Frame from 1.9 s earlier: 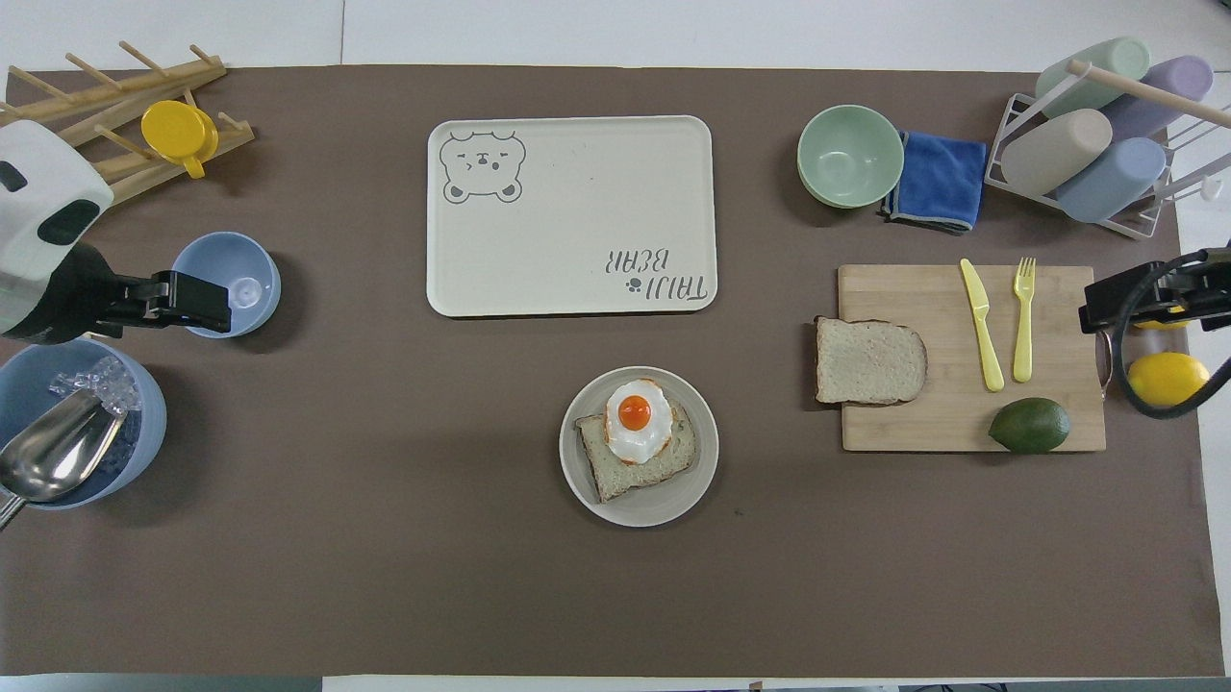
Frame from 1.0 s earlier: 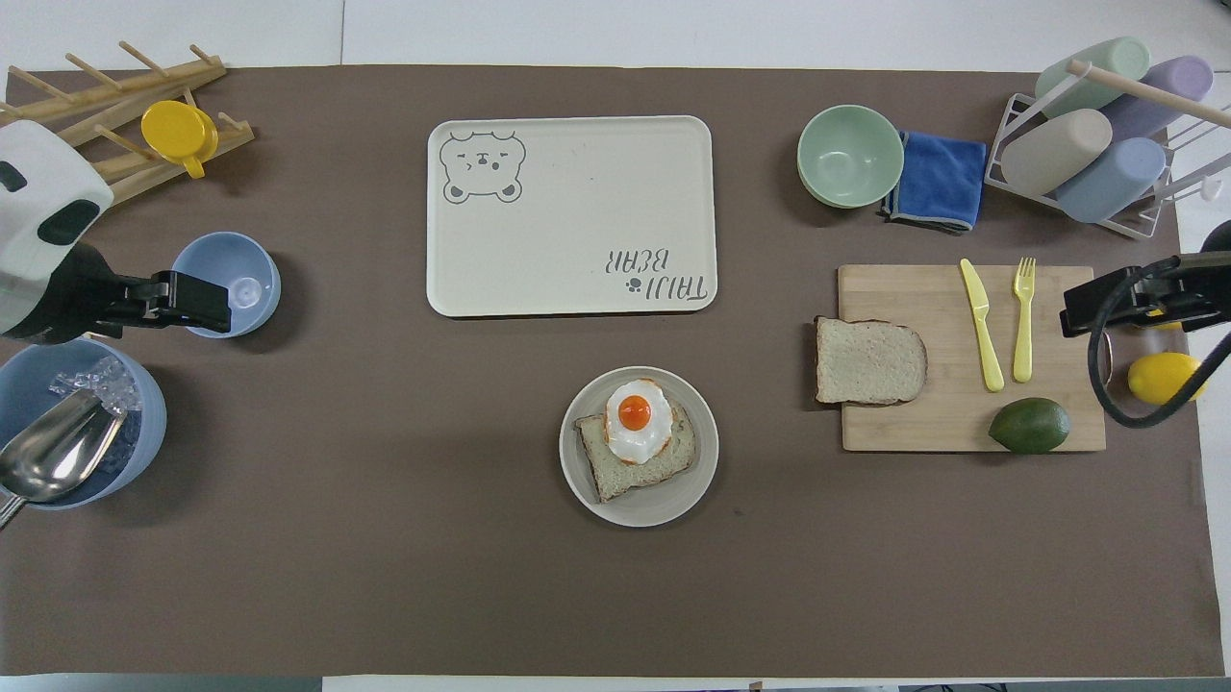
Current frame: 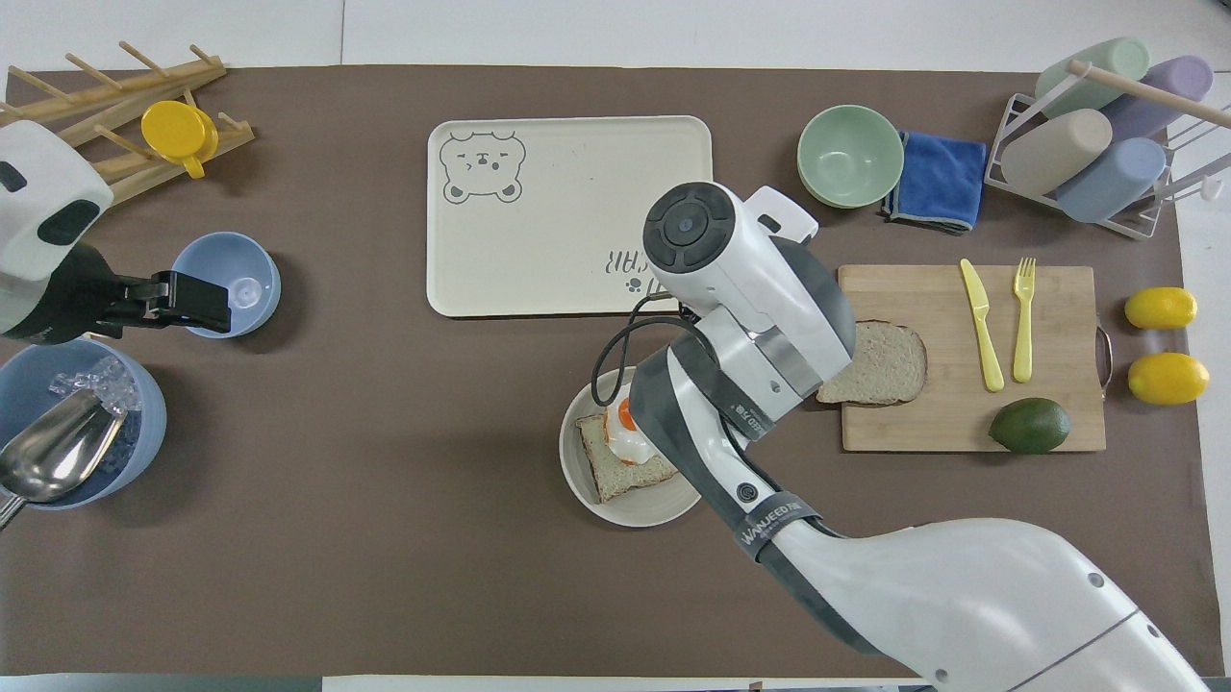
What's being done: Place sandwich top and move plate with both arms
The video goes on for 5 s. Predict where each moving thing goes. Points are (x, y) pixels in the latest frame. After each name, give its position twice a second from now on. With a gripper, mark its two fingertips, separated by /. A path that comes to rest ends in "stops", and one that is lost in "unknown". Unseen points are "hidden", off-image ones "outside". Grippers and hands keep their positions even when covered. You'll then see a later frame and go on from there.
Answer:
plain bread slice: (869, 361) (869, 361) (869, 361) (869, 361) (869, 361) (856, 363) (781, 371) (683, 411) (651, 417) (643, 421) (639, 432)
robot's right gripper: (796, 308)/(723, 315) (821, 318)/(753, 328) (837, 343)/(771, 356) (849, 345)/(793, 358) (851, 359)/(802, 371) (831, 372)/(815, 376) (758, 384)/(752, 386) (650, 428)/(644, 430) (615, 431)/(610, 432) (607, 434)/(601, 436) (607, 438)/(574, 448)

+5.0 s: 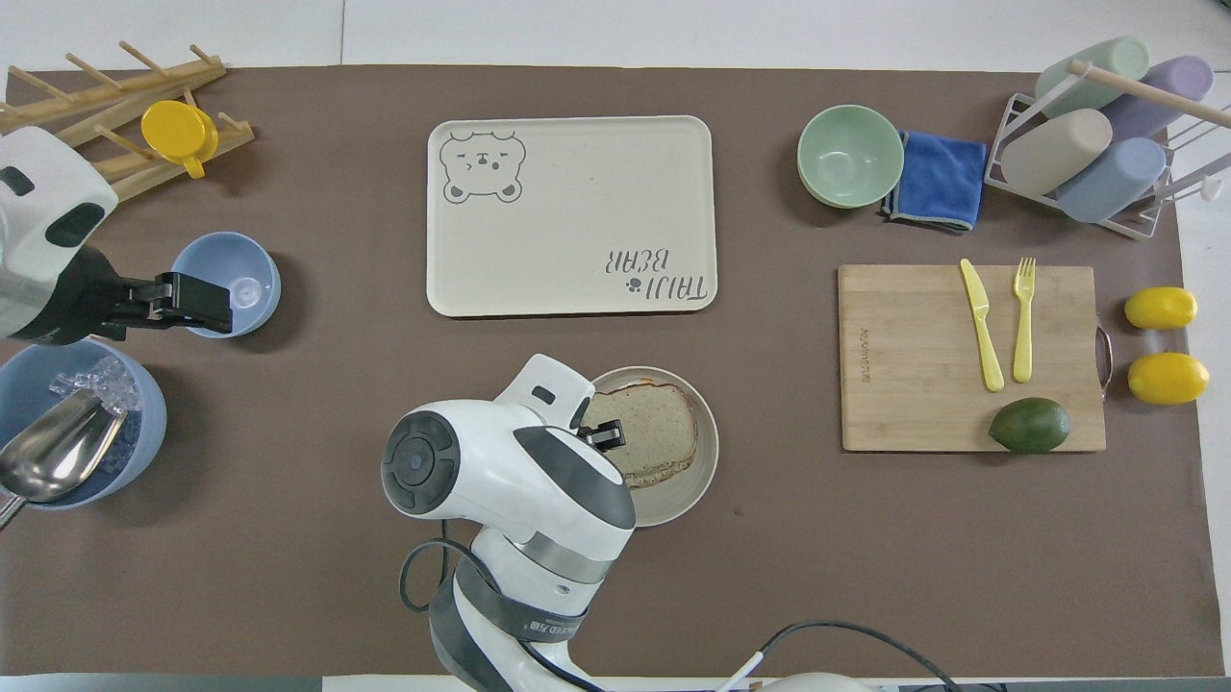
plain bread slice: (639, 432) (639, 432) (639, 432) (639, 432) (639, 432) (639, 432) (639, 432) (640, 432) (640, 429) (640, 427) (631, 393)
round white plate: (639, 446) (639, 446) (639, 446) (639, 446) (639, 446) (639, 446) (639, 446) (639, 446) (639, 444) (637, 443) (626, 408)
bread slice with fried egg: (637, 446) (637, 446) (637, 446) (637, 446) (637, 446) (637, 446) (637, 446) (637, 446) (637, 444) (637, 443) (626, 409)
robot's left gripper: (218, 318)/(116, 326) (232, 322)/(132, 332) (362, 346)/(273, 356) (484, 399)/(406, 405) (558, 435)/(488, 448) (575, 440)/(513, 454) (576, 442)/(526, 453) (580, 446)/(541, 453) (568, 448)/(557, 450) (567, 449)/(564, 449) (556, 417)/(553, 418)
robot's right gripper: (605, 441)/(577, 449) (708, 348)/(627, 355) (922, 298)/(825, 302) (1091, 297)/(990, 302) (1155, 320)/(1050, 328) (1157, 323)/(1051, 334) (1156, 344)/(1048, 357) (1169, 344)/(1061, 354) stops

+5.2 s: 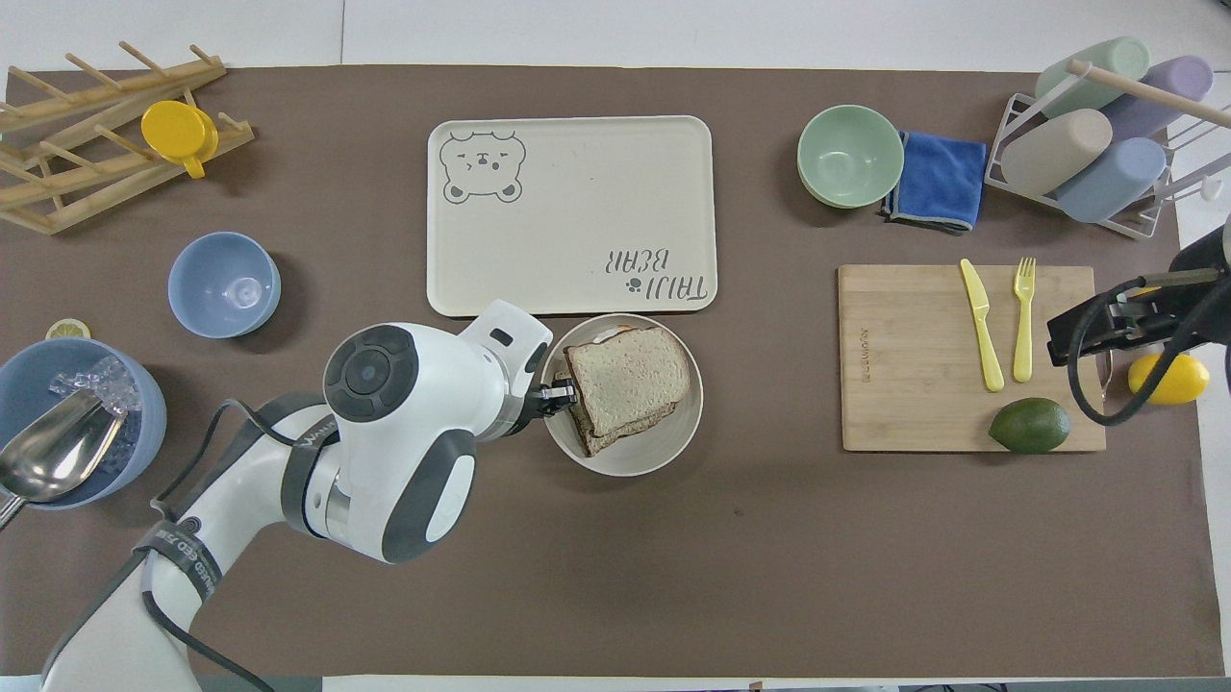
plain bread slice: (627, 379) (573, 264) (553, 177) (562, 175) (567, 185) stops
round white plate: (621, 394) (570, 283) (551, 200) (562, 194) (563, 204) stops
bread slice with fried egg: (621, 396) (567, 289) (548, 206) (558, 201) stops
robot's left gripper: (545, 398)/(542, 399) (489, 302)/(486, 303) (476, 214)/(473, 216) (492, 218)/(489, 220) (501, 225)/(489, 232) (483, 189)/(425, 215) (361, 176)/(284, 201) (270, 220)/(176, 239) (210, 338)/(103, 352) (223, 324)/(119, 338) (224, 324)/(121, 338)

